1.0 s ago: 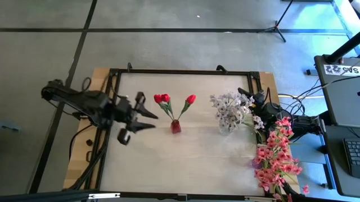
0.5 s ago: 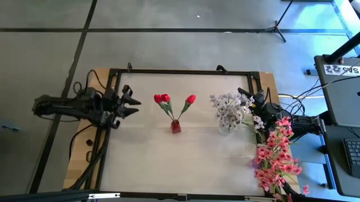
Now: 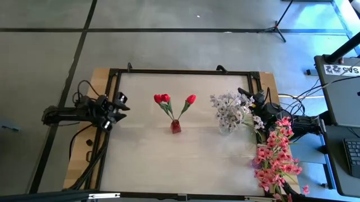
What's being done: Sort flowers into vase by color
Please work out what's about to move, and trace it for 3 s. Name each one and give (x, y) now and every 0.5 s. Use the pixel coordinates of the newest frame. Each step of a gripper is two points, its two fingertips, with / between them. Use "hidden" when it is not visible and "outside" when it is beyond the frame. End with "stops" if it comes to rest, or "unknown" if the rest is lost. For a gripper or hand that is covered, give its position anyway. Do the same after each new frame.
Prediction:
robot's left gripper: (130, 109)/(127, 115) (137, 114)/(135, 120) (143, 114)/(142, 118) stops

